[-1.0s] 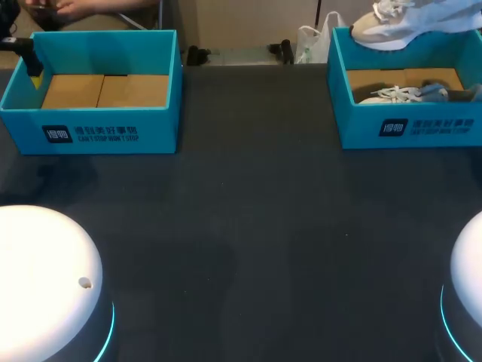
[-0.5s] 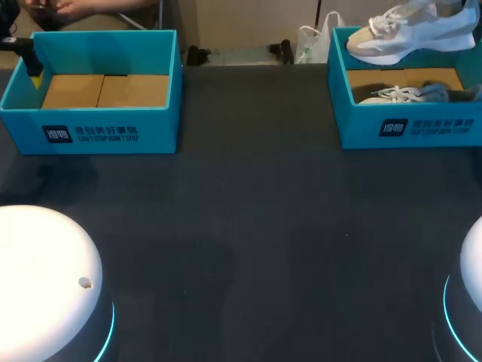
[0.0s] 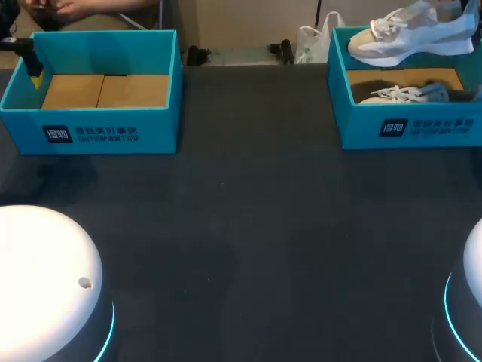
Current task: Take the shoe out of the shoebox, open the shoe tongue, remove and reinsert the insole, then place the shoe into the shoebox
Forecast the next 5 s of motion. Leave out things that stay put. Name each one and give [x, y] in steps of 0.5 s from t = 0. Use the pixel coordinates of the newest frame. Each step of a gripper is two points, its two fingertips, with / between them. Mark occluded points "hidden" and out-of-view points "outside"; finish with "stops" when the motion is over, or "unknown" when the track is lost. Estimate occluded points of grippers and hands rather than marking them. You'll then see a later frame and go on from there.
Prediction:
white sneaker: [416, 35] [413, 37] [413, 41] [411, 45] [410, 50] [406, 57] [403, 64] [401, 69] [400, 71] stops
robot's right gripper: [477, 26]/outside [473, 27]/[480, 25] [472, 35]/[478, 33] [470, 41]/[476, 39] [465, 44]/[471, 42] [460, 53]/[466, 52] [454, 62]/[460, 61] [450, 68]/[455, 67] [448, 75]/[453, 74] stops

